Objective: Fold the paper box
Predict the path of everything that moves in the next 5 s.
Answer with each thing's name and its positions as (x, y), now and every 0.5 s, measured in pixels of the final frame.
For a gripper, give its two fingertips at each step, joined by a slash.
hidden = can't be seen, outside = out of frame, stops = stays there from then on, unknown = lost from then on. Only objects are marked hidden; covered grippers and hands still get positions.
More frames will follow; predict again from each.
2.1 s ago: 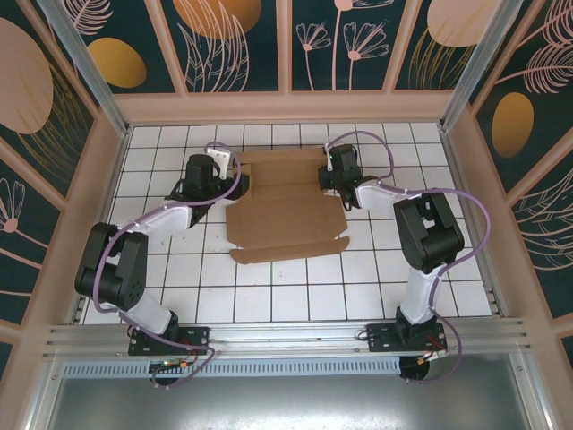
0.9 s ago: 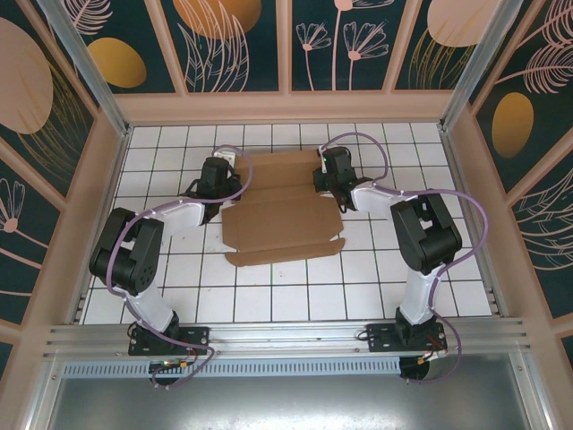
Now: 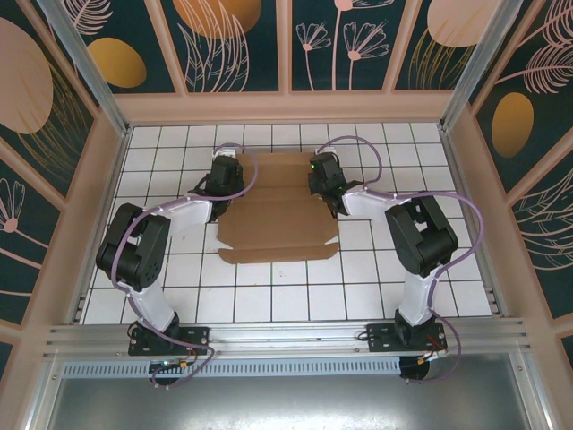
robot's left gripper: (227, 175)/(229, 175) (220, 180)/(238, 178) (226, 168)/(245, 169) (220, 144)/(236, 142) (229, 159)/(241, 155) (223, 158)/(239, 154) (230, 172)/(249, 175) (227, 177)/(241, 178) (231, 168)/(241, 169) (232, 166)/(235, 166) (231, 165)/(232, 165)
robot's right gripper: (323, 175)/(325, 175) (328, 176)/(332, 176) (320, 174)/(345, 171) (328, 158)/(351, 157) (327, 161)/(342, 163) (327, 161)/(343, 163) (326, 161)/(346, 164) (331, 173)/(347, 174) (325, 183)/(339, 181) (323, 179)/(327, 178) (323, 179)/(327, 179)

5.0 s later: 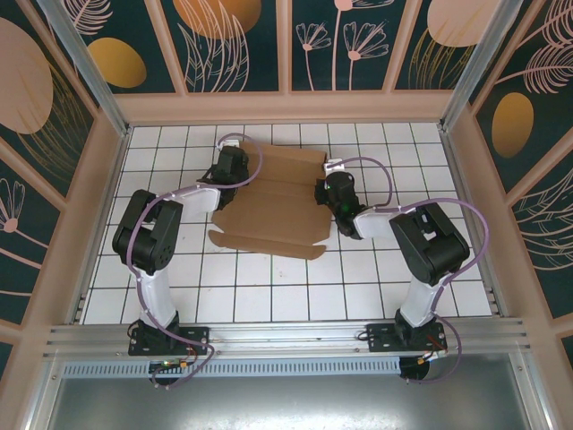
brown cardboard box: (274, 201) (276, 201) (277, 201) (276, 200) (280, 191) (290, 178) (270, 179) (259, 181) (259, 181) (253, 185) (264, 202)
robot's left gripper: (231, 165)/(232, 165) (219, 176)/(238, 174) (209, 178)/(229, 173) (184, 161)/(208, 155) (181, 165)/(205, 160) (176, 164)/(201, 158) (172, 163)/(198, 156) (174, 163)/(200, 156) (177, 164)/(202, 157) stops
robot's right gripper: (323, 179)/(327, 179) (323, 177)/(337, 176) (320, 169)/(343, 161) (278, 165)/(292, 146) (286, 147)/(290, 142) (317, 144)/(322, 142) (293, 198)/(309, 200) (294, 150)/(311, 140) (281, 158)/(292, 148) (293, 184)/(295, 183) (308, 216)/(318, 212)

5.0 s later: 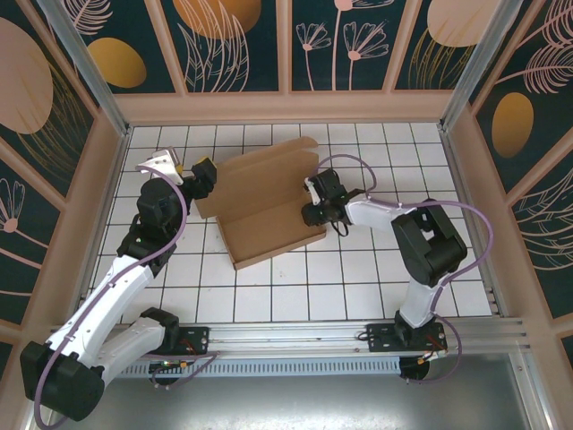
brown cardboard box: (264, 202) (264, 202) (274, 199) (284, 195) (284, 195) (284, 195) (283, 194) (279, 191) (278, 187) (273, 190) (268, 194)
robot's left gripper: (181, 164)/(205, 158) (183, 164)/(207, 158) (183, 164)/(207, 158) (188, 170)/(213, 163) (189, 181)/(215, 183) (194, 186)/(219, 192) (211, 179)/(226, 184) (219, 180)/(219, 180) (231, 176)/(232, 176) (231, 177)/(233, 177) (232, 182)/(234, 182)
robot's right gripper: (308, 215)/(318, 212) (309, 211)/(314, 209) (319, 207)/(321, 206) (323, 191)/(338, 189) (332, 162)/(344, 154) (343, 162)/(355, 149) (330, 161)/(336, 152) (330, 161)/(330, 161) (324, 159)/(324, 159) (317, 162)/(318, 162) (317, 166)/(317, 166)

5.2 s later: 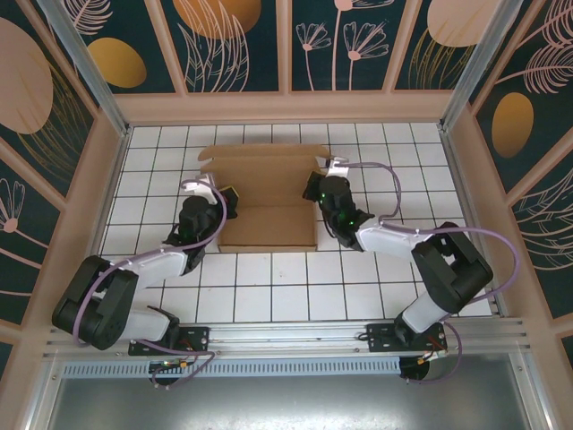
brown cardboard box: (266, 196) (265, 183) (267, 181) (268, 181) (268, 181) (270, 178) (266, 170) (275, 171) (282, 181) (278, 191) (276, 201)
robot's left gripper: (232, 188)/(233, 188) (232, 207)/(235, 206) (203, 172)/(219, 172) (205, 156)/(222, 160) (202, 141)/(220, 147) (216, 138)/(224, 145) (219, 145)/(219, 146) (226, 156)/(226, 156) (233, 171)/(234, 171) (232, 177)/(232, 177) (229, 187)/(230, 187)
robot's right gripper: (316, 172)/(316, 172) (309, 184)/(309, 184) (313, 179)/(314, 179) (323, 162)/(323, 162) (322, 168)/(322, 168) (322, 164)/(322, 164) (316, 155)/(316, 155) (321, 147)/(321, 147) (323, 150)/(323, 150) (325, 166)/(325, 166) (324, 179)/(325, 179)

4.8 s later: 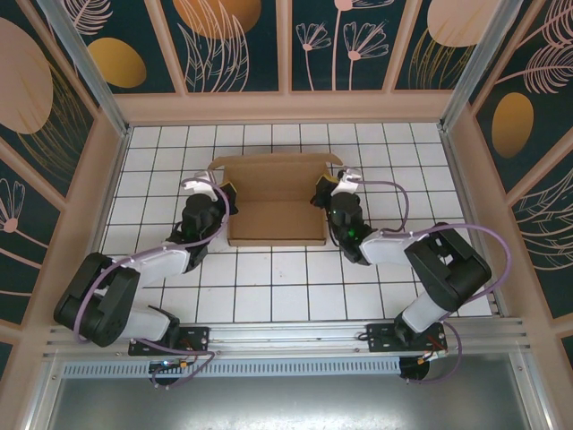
brown cardboard box: (276, 199) (276, 203) (274, 209) (271, 217) (270, 213) (271, 206) (273, 212) (274, 220) (277, 221) (278, 222) (282, 219)
robot's left gripper: (230, 184)/(230, 184) (229, 190)/(229, 190) (229, 191)/(230, 191) (226, 204)/(227, 204) (227, 204)/(227, 204) (229, 199)/(229, 199) (227, 205)/(227, 205) (229, 210)/(230, 210) (232, 212)/(232, 212) stops
robot's right gripper: (325, 176)/(325, 176) (324, 180)/(324, 181) (324, 185)/(324, 185) (322, 198)/(322, 198) (319, 191)/(319, 192) (318, 186)/(318, 186) (309, 199)/(315, 199) (302, 225)/(320, 220) (307, 232)/(324, 224) (317, 237)/(332, 229) (333, 187)/(333, 187)

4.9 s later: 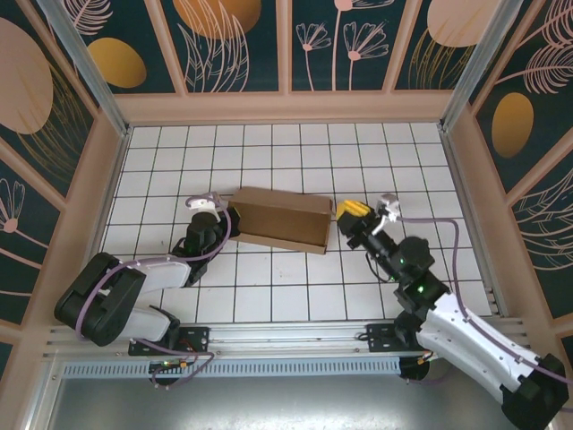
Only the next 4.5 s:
brown cardboard box: (280, 220) (289, 213) (290, 216) (297, 219) (299, 219) (297, 219) (294, 219) (286, 221) (278, 226) (278, 226)
robot's left gripper: (234, 209)/(234, 209) (230, 218)/(239, 216) (213, 189)/(224, 186) (246, 169)/(262, 169) (257, 191)/(272, 193) (258, 201)/(269, 201) (254, 206)/(262, 205) (249, 193)/(260, 191) (225, 170)/(240, 167) (208, 197)/(221, 189)
robot's right gripper: (339, 205)/(344, 203) (302, 187)/(302, 187) (300, 217)/(300, 216) (303, 219)/(320, 216) (341, 204)/(363, 209) (341, 224)/(359, 233) (336, 219)/(348, 225) (319, 227)/(336, 233) (319, 231)/(343, 232) (269, 240)/(287, 216)

